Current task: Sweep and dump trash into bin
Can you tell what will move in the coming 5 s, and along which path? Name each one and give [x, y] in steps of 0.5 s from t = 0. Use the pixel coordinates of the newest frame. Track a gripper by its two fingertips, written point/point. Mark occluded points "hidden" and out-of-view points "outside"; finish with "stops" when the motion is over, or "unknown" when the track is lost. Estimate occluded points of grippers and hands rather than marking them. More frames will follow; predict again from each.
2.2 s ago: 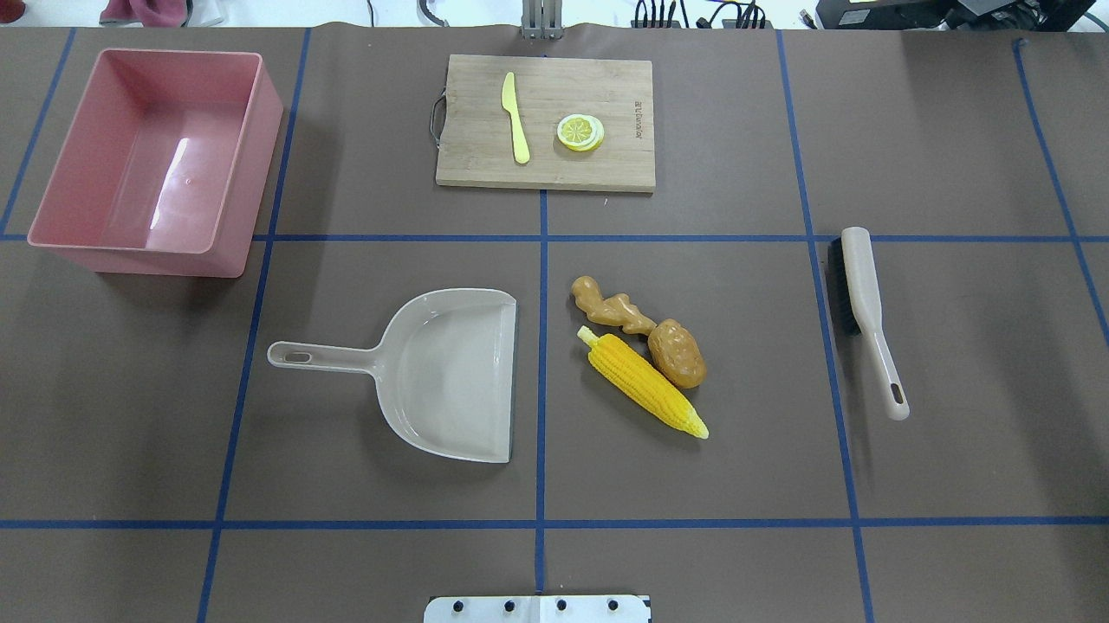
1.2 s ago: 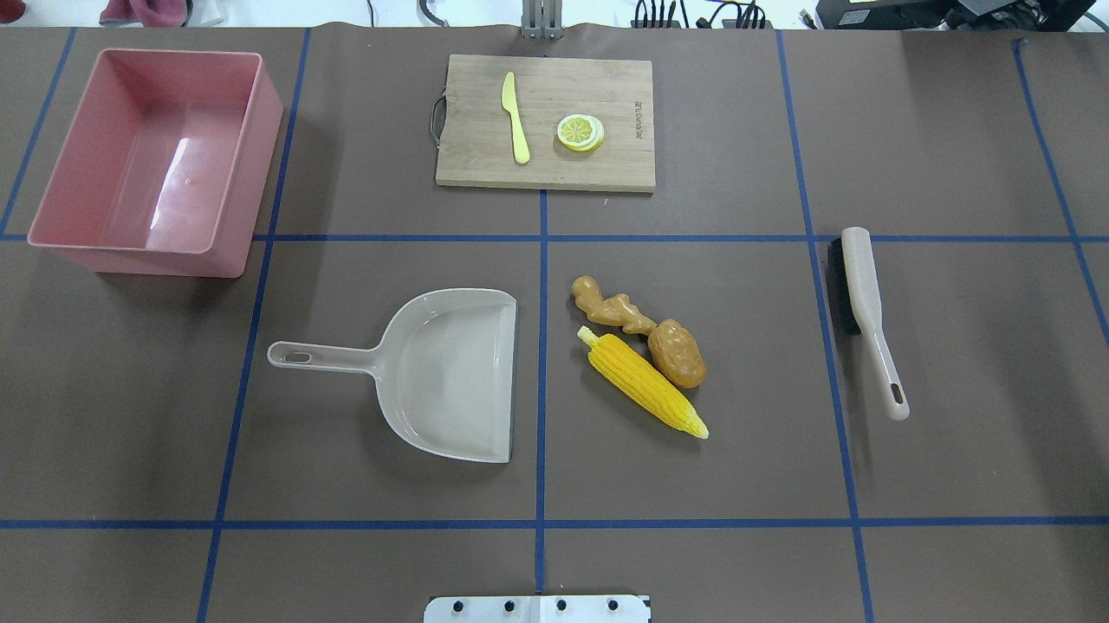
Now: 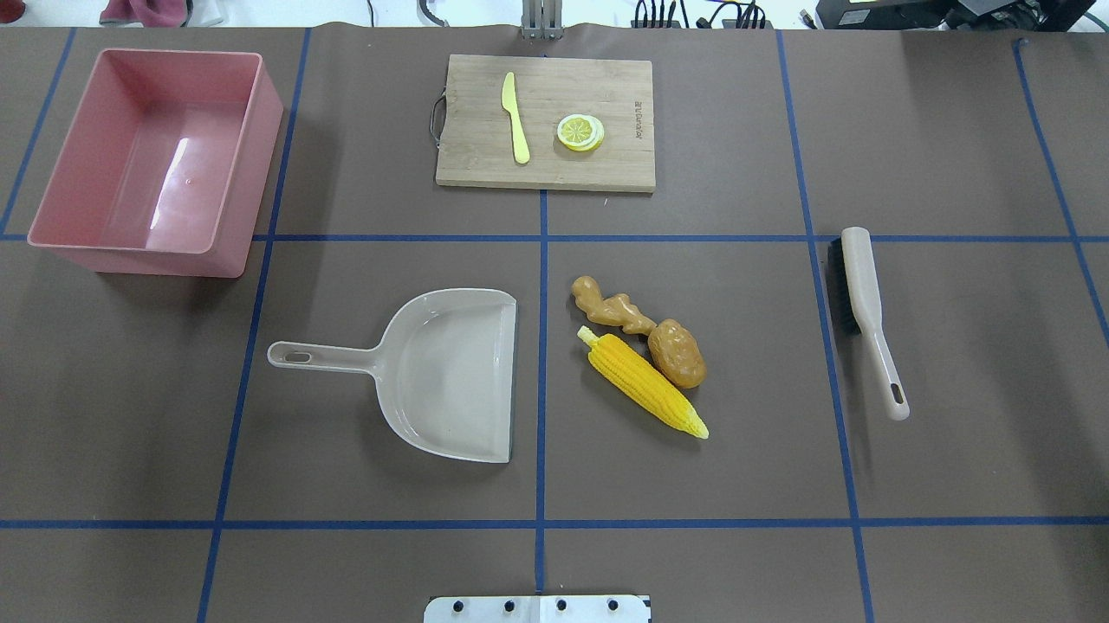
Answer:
beige hand brush with black bristles: [865, 311] [865, 311] [865, 311] [865, 311] [865, 311] [865, 311] [871, 311] [873, 303] [873, 291] [842, 302] [809, 312]
robot's left gripper: outside outside outside outside outside outside outside/[49, 154] [112, 178]/[159, 229] [236, 269]/[261, 339] [306, 304]/[318, 375] [339, 338]/[341, 407]
robot's right gripper: outside outside [1027, 340]/[1100, 347] [900, 352]/[969, 359] [855, 357]/[922, 360] [854, 373]/[917, 375] [874, 380]/[901, 382] [873, 372]/[893, 373] [880, 370]/[901, 370] [861, 383]/[881, 381] [827, 391]/[846, 385]

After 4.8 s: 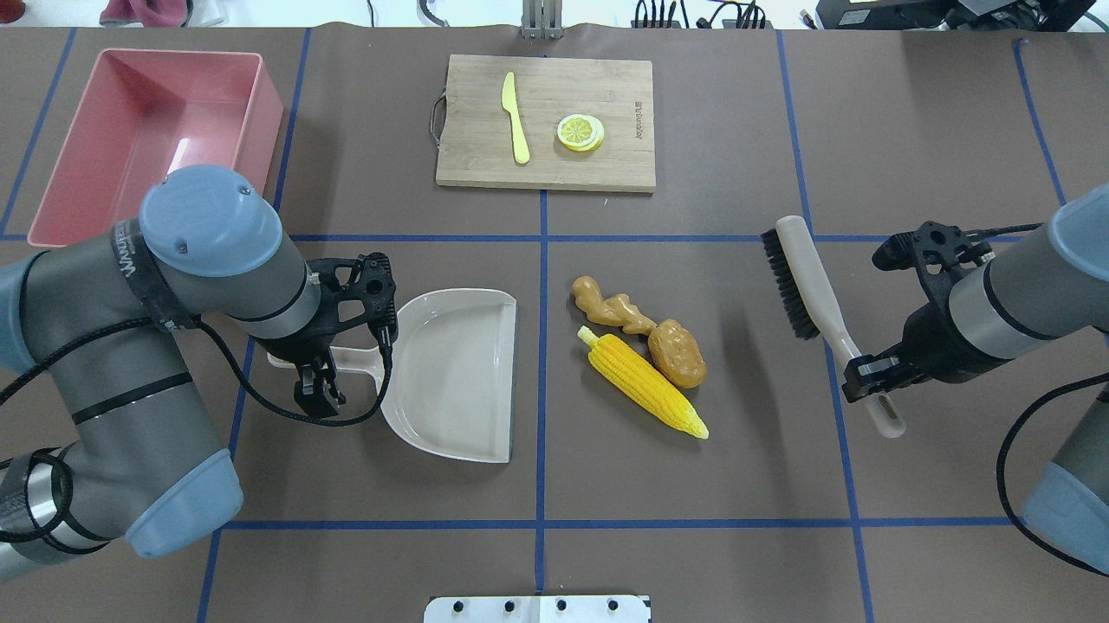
beige dustpan: [433, 370] [433, 370] [433, 370] [433, 370] [433, 370] [434, 362] [446, 353] [467, 347] [482, 342] stops
beige hand brush with black bristles: [820, 311] [791, 313] [784, 334] [777, 374] [758, 398] [735, 407] [702, 413] [660, 418] [623, 422] [597, 420] [595, 411]
yellow corn cob: [643, 382] [643, 382] [643, 382] [643, 382] [643, 382] [641, 385] [627, 395] [603, 412] [580, 429] [559, 444] [545, 456]
brown potato: [677, 353] [677, 353] [677, 353] [677, 353] [677, 353] [671, 352] [649, 351] [612, 351] [578, 349] [552, 341] [534, 338]
robot's left gripper: [337, 331]/[341, 400] [332, 346]/[333, 413] [327, 331]/[326, 399] [328, 330]/[327, 395] [333, 332]/[332, 393] [336, 352]/[335, 377] [346, 352]/[346, 376] [373, 345]/[374, 368] [385, 341]/[385, 364] stops
robot's right gripper: [845, 393]/[865, 388] [818, 389]/[836, 384] [804, 409]/[823, 408] [786, 451]/[804, 451] [768, 473]/[786, 474] [748, 483]/[767, 483] [707, 483]/[725, 482] [659, 487]/[677, 487] [607, 497]/[627, 498] [570, 500]/[590, 501] [578, 475]/[598, 477]

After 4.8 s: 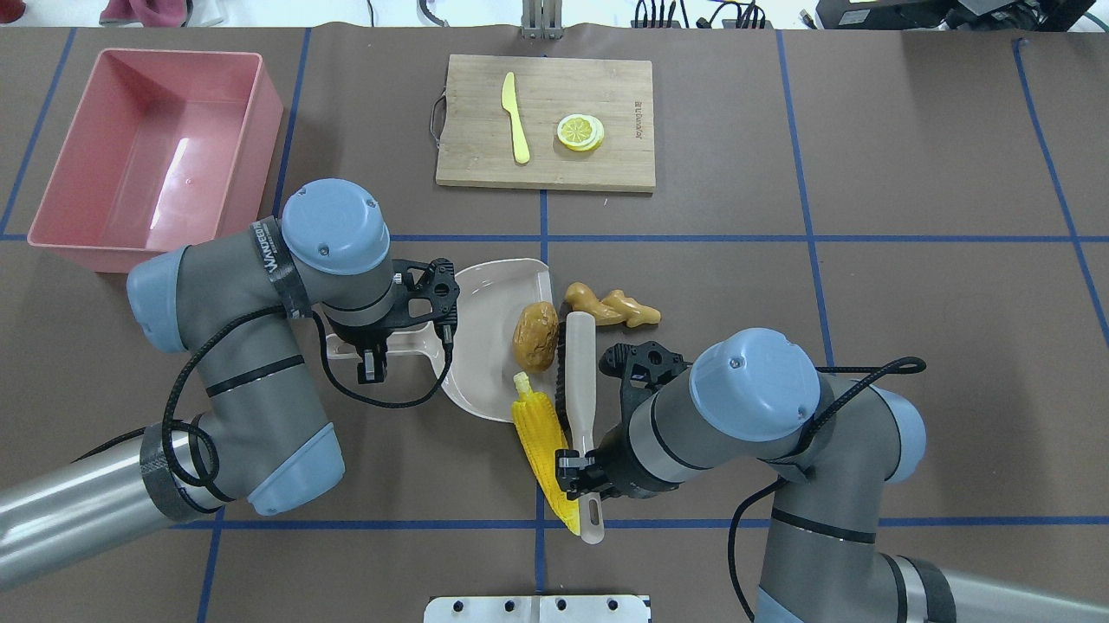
beige dustpan: [483, 339] [480, 345] [476, 352] [464, 355] [451, 353] [439, 350] [430, 347] [421, 343] [434, 336] [450, 328] [461, 324]
beige hand brush with black bristles: [580, 419] [619, 397] [656, 380] [670, 403] [691, 355] [704, 316] [707, 323] [710, 331] [682, 366] [637, 390] [606, 382]
yellow corn cob: [546, 453] [543, 460] [539, 467] [508, 496] [468, 542] [450, 568] stops
brown potato: [535, 336] [531, 342] [526, 348] [515, 354] [504, 352] [493, 349] [484, 346] [476, 343] [487, 335] [505, 326] [515, 322]
ginger root: [608, 306] [608, 306] [608, 306] [608, 306] [608, 306] [608, 306] [608, 306] [608, 306] [604, 306] [588, 299] [573, 287]
robot's left gripper: [385, 341]/[385, 364] [381, 343]/[380, 366] [373, 346]/[372, 369] [361, 349]/[359, 372] [351, 345]/[349, 368] [341, 338]/[337, 361] [333, 335]/[330, 358] [320, 333]/[318, 356] [330, 326]/[328, 349] [351, 318]/[350, 341] [360, 315]/[359, 338]
robot's right gripper: [569, 492]/[590, 493] [604, 446]/[625, 449] [636, 462]/[658, 468] [647, 489]/[670, 496] [691, 421]/[712, 422] [730, 377]/[749, 373] [743, 366]/[761, 362] [727, 397]/[746, 393] [693, 436]/[712, 432] [638, 463]/[657, 460] [607, 456]/[627, 454]

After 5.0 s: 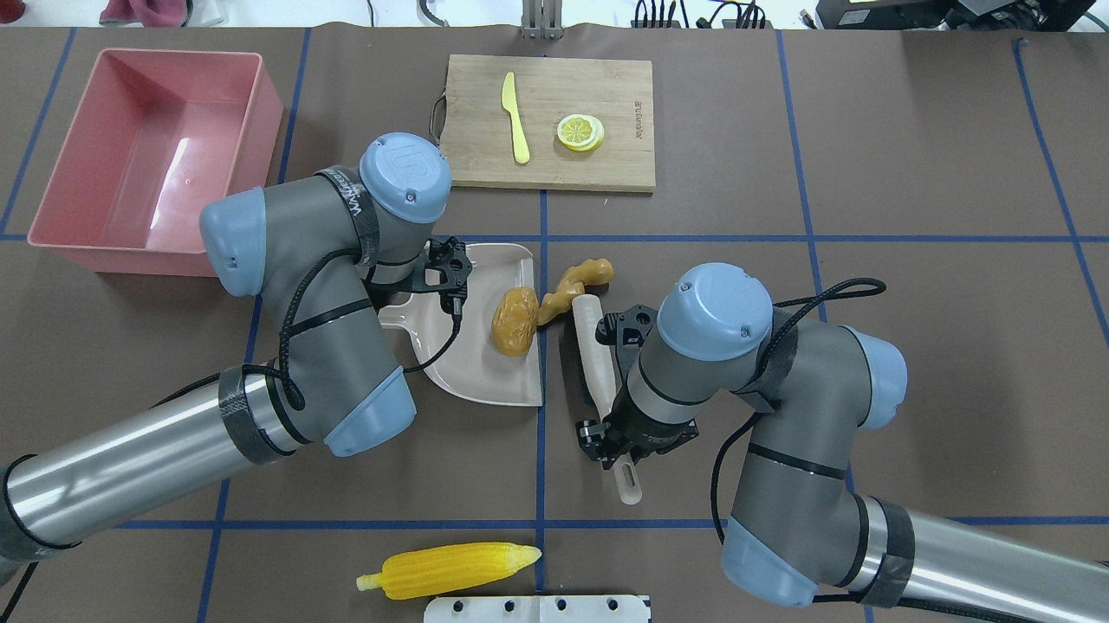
beige hand brush with black bristles: [601, 391] [652, 301] [659, 283] [653, 283] [626, 312] [608, 325] [593, 342] [582, 348] [601, 332] [659, 260] [663, 268]
ginger root: [574, 287] [572, 281] [572, 280] [570, 282] [562, 289] [555, 291] stops
robot's right gripper: [606, 460]/[626, 458] [648, 373]/[669, 373] [678, 331]/[697, 329] [659, 352]/[678, 349] [636, 381]/[655, 377] [618, 392]/[637, 388] [597, 416]/[617, 413] [587, 419]/[607, 417] [602, 402]/[623, 400] [668, 323]/[688, 319] [674, 334]/[693, 330]

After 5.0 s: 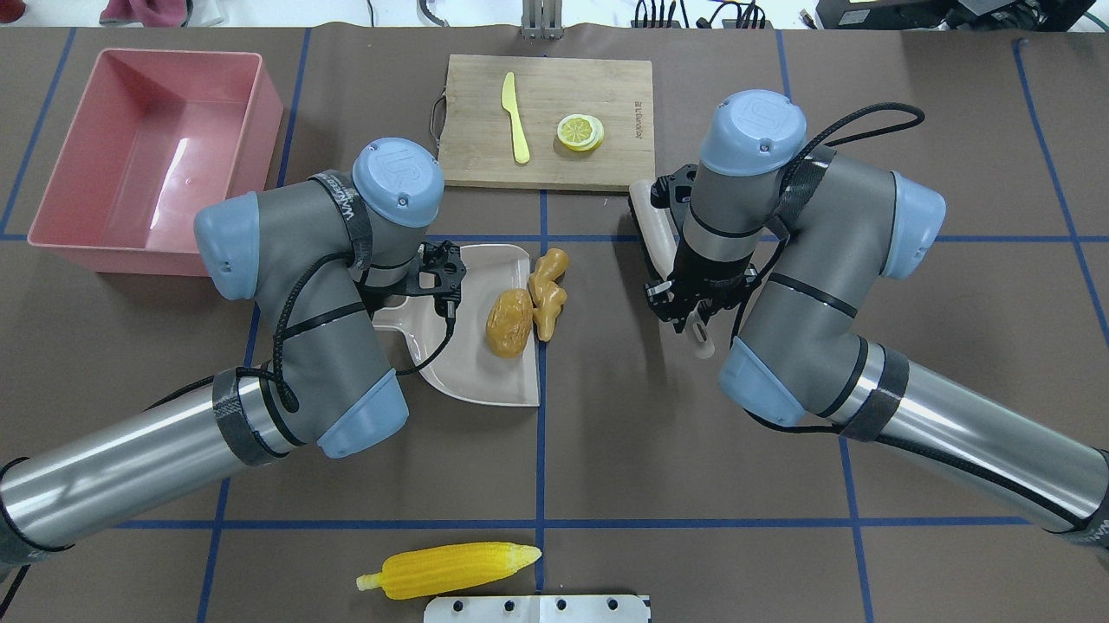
beige dustpan: [457, 324] [457, 324] [457, 324] [457, 324] [457, 324] [456, 325] [453, 329] [455, 333] [460, 334] [417, 344] [348, 370]
beige hand brush with black bristles: [667, 263] [623, 312] [579, 358] [541, 374] [510, 393] [498, 387] [563, 341] [630, 318] [647, 333] [618, 370] [590, 392]
brown potato: [509, 324] [507, 324] [501, 324] [470, 330] [458, 336] [451, 339] [444, 339] [444, 341] [449, 341] [401, 353] [335, 376]
ginger root: [549, 292] [547, 293] [541, 295] [505, 303] [494, 303] [490, 304] [485, 304] [488, 305] [495, 305] [450, 312] [387, 331]
robot's left gripper: [356, 318]/[355, 340] [356, 319]/[354, 341] [356, 319]/[355, 342] [356, 319]/[355, 342] [356, 320]/[355, 343] [360, 320]/[358, 343] [357, 322]/[355, 344] [353, 324]/[351, 346] [360, 323]/[357, 346] [307, 337]/[304, 363] [229, 367]/[225, 395]
robot's right gripper: [677, 329]/[695, 325] [638, 395]/[657, 390] [592, 427]/[613, 423] [551, 444]/[572, 439] [523, 464]/[545, 460] [497, 463]/[519, 458] [568, 413]/[590, 410] [644, 371]/[669, 370] [628, 406]/[653, 411] [598, 449]/[624, 454] [572, 495]/[599, 497]

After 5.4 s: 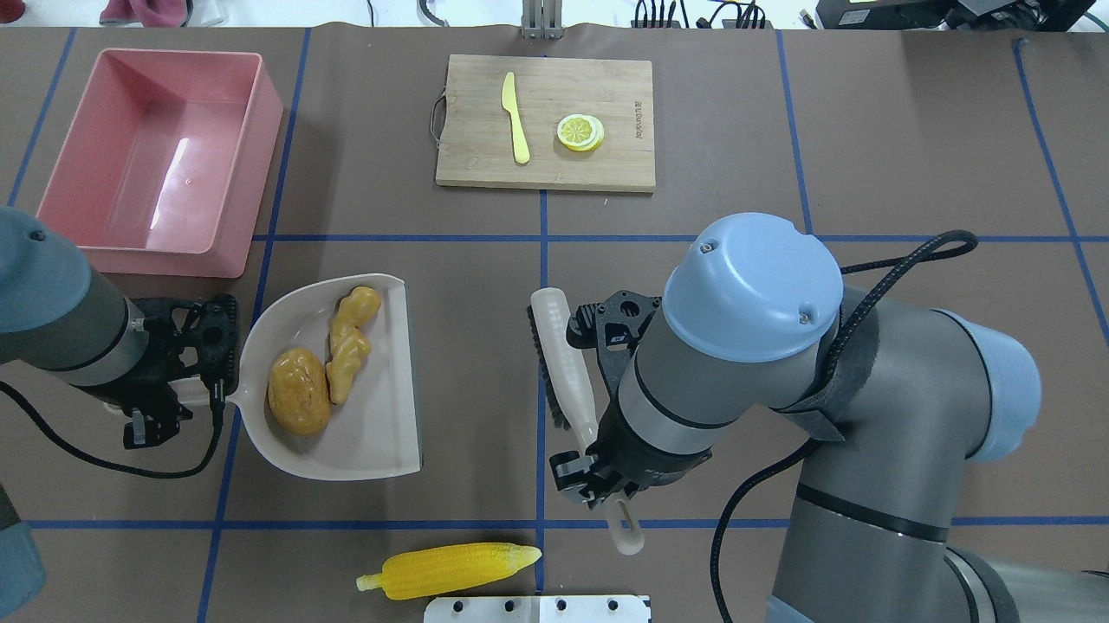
beige dustpan: [312, 382] [285, 394] [274, 400] [270, 410] [267, 433] [257, 462] [248, 481] [244, 491] [241, 500] [236, 508] [237, 516]
beige hand brush with black bristles: [575, 407] [577, 359] [566, 348] [551, 378] [546, 431] [530, 527] [515, 589] [515, 593] [515, 597] [512, 593] [504, 590]
brown potato: [298, 391] [272, 406] [259, 415] [255, 425] [254, 448] [246, 476] [237, 495] [234, 504] [230, 514] [225, 522] [226, 530]
ginger root: [350, 343] [321, 355] [307, 362] [303, 371] [302, 392] [294, 421] [286, 439] [283, 449] [281, 459] [278, 468] [280, 477]
robot's left gripper: [194, 387]/[192, 415] [160, 410]/[160, 439] [152, 418]/[151, 447] [145, 429]/[145, 457] [153, 459]/[153, 487] [141, 486]/[140, 515] [129, 510]/[127, 540] [129, 518]/[126, 547] [123, 519]/[120, 549] [118, 523]/[114, 553] [121, 527]/[117, 557]
robot's right gripper: [589, 501]/[614, 495] [645, 416]/[659, 397] [659, 392]/[664, 369] [645, 377]/[640, 355] [643, 387]/[631, 366] [621, 463]/[605, 445] [598, 508]/[580, 491] [595, 501]/[576, 487] [593, 495]/[574, 482] [594, 488]/[575, 475] [586, 480]/[567, 468]

